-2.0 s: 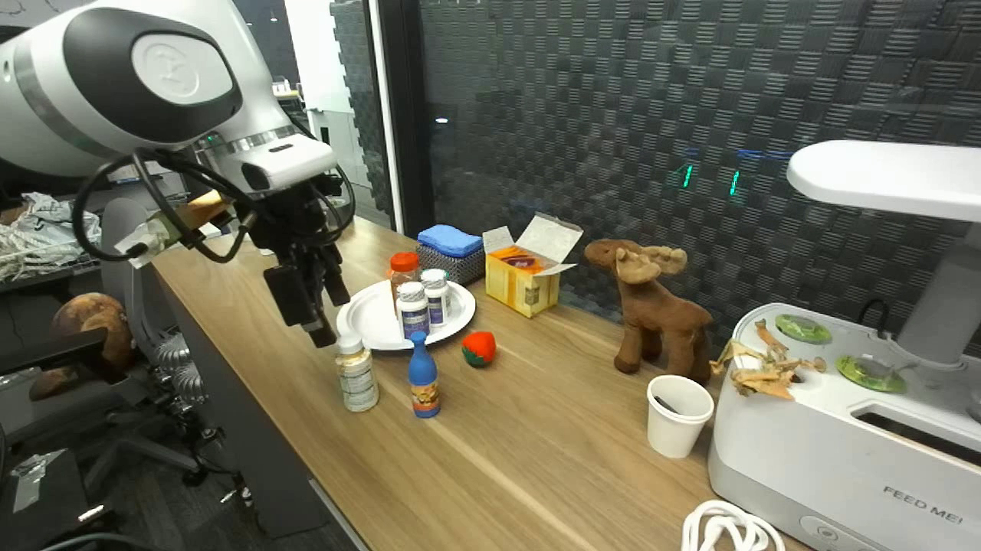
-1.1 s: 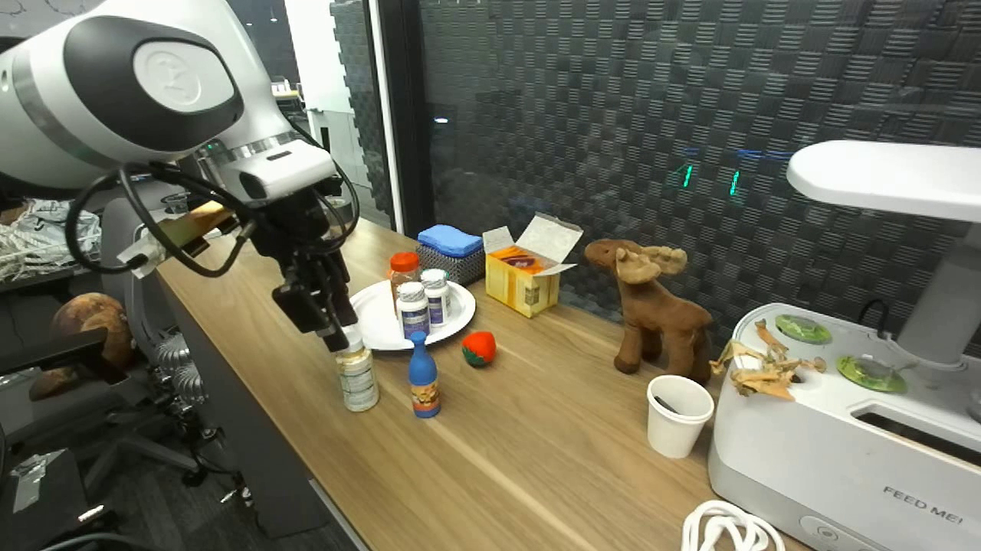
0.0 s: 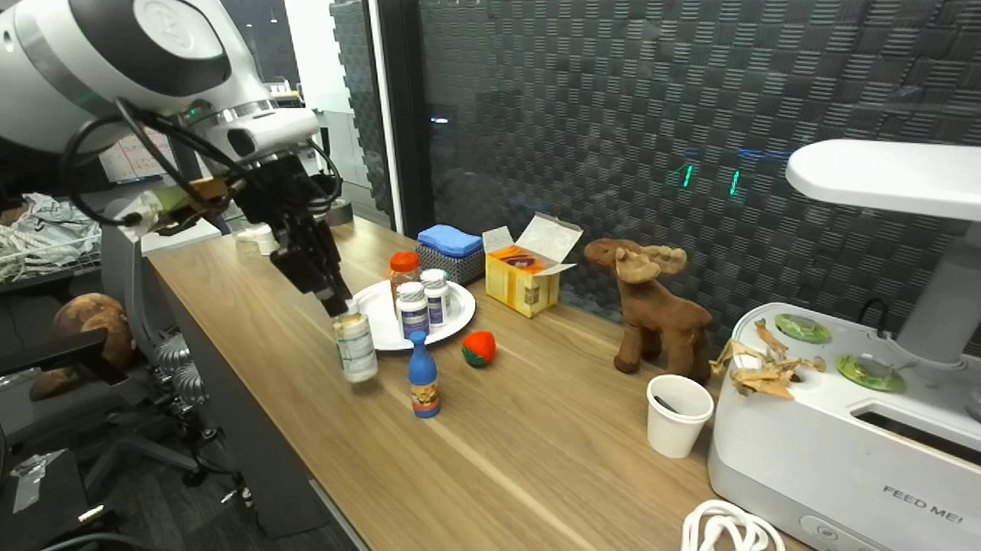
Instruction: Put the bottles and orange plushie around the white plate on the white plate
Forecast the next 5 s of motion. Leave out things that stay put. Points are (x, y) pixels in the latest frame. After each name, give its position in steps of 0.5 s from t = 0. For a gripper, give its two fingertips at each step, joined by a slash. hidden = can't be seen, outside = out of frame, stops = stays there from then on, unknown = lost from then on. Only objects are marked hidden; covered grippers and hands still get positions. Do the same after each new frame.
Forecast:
white bottle with green label: (354, 343) (357, 276) (372, 268) (364, 276) (366, 284) (380, 284) stops
gripper: (341, 310)/(345, 301) (342, 226)/(341, 222) (374, 250)/(371, 244) (364, 249)/(359, 243) (362, 256)/(355, 251) (379, 256)/(370, 253) (382, 259)/(373, 255) (382, 256)/(360, 248) (397, 232)/(380, 223) (432, 268)/(417, 254) (457, 309)/(435, 286)

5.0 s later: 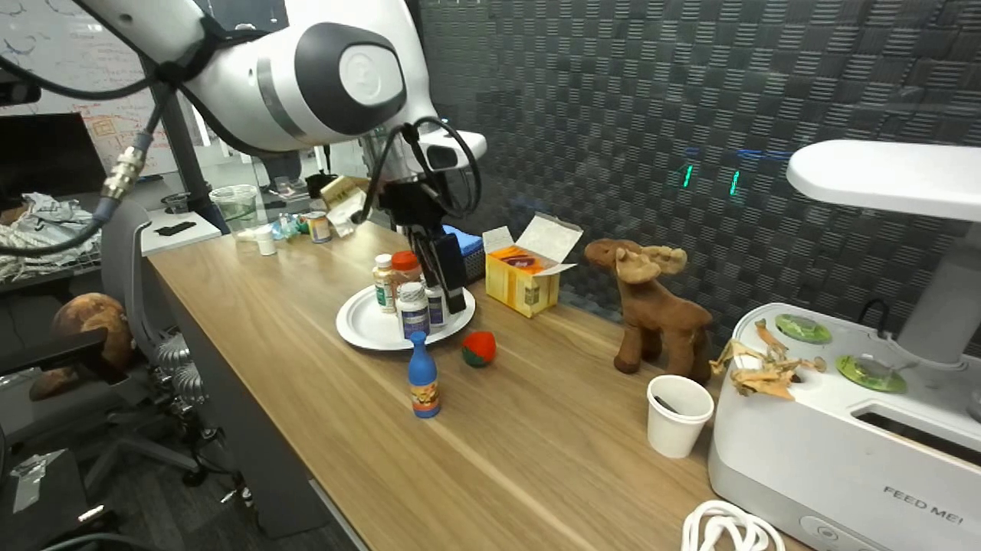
gripper: (457, 309)/(435, 286) (477, 351)/(452, 324) (489, 367)/(465, 338) (497, 365)/(481, 347) (488, 308)/(487, 308) (475, 309)/(466, 302) (468, 335)/(451, 315) (472, 355)/(457, 330) (479, 362)/(464, 335) (473, 361)/(464, 344) (476, 350)/(468, 335)

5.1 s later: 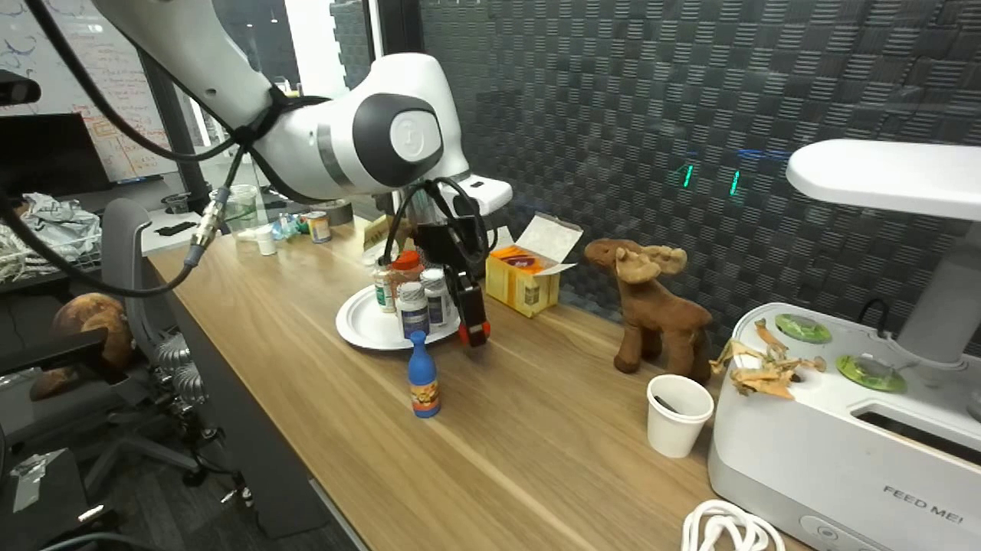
orange strawberry plushie: (474, 329) (453, 266) (374, 223) (309, 240) (331, 277) (350, 296) (362, 302) (373, 307) (379, 309) stops
gripper: (478, 345)/(470, 330) (465, 273)/(458, 265) (374, 226)/(370, 222) (310, 249)/(308, 243) (334, 291)/(329, 283) (370, 303)/(360, 296) (387, 299)/(375, 293) (375, 300)/(355, 291) (368, 278)/(344, 270) (385, 271)/(368, 259) (389, 309)/(377, 287)

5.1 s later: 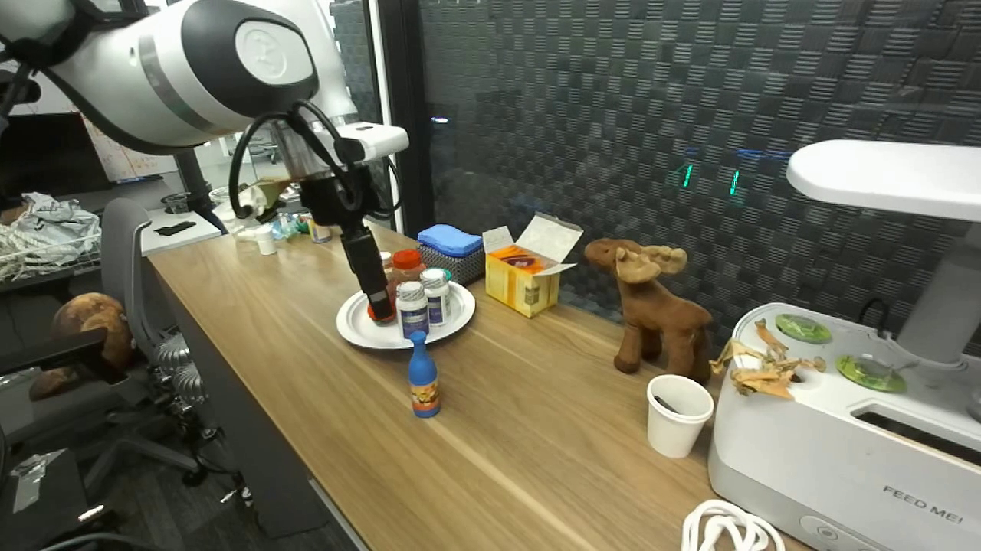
gripper: (386, 315)/(375, 291) (361, 323)/(359, 295) (369, 345)/(375, 309) (381, 349)/(394, 310) (396, 346)/(410, 306) (421, 312)/(422, 281) (421, 314)/(422, 283) (424, 313)/(428, 283) (417, 341)/(425, 303) (417, 364)/(424, 329) (417, 364)/(420, 352)

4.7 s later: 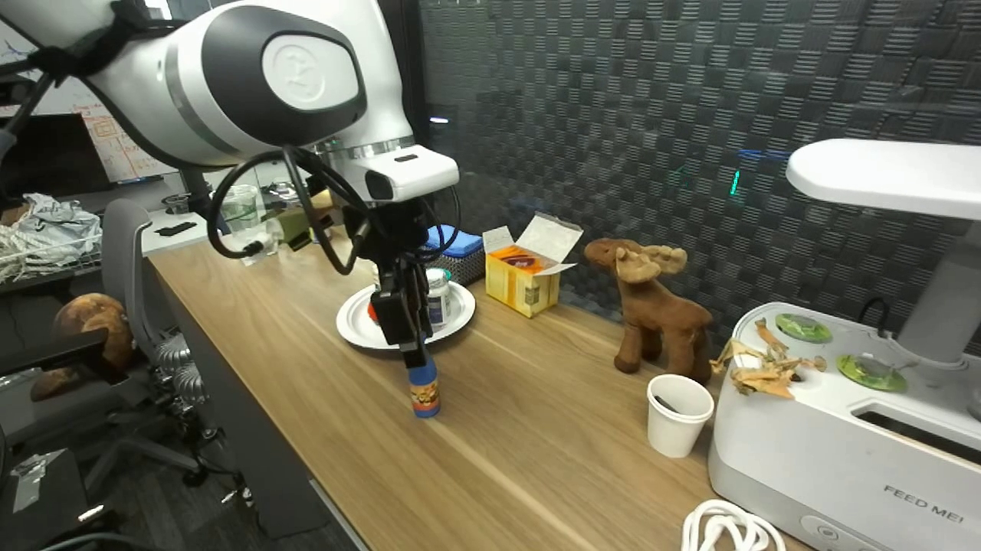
blue toy bottle: (423, 378) (422, 387) (420, 354) (393, 312) (369, 317) (369, 313) (374, 309) (380, 308) stops
gripper: (418, 364)/(424, 337) (417, 363)/(419, 354) (415, 331)/(416, 323) (386, 288)/(386, 282) (364, 294)/(364, 289) (364, 294)/(363, 289) (368, 284)/(366, 280) (378, 292)/(376, 287) (380, 290)/(378, 285) (383, 290)/(377, 276) (391, 249)/(380, 233)

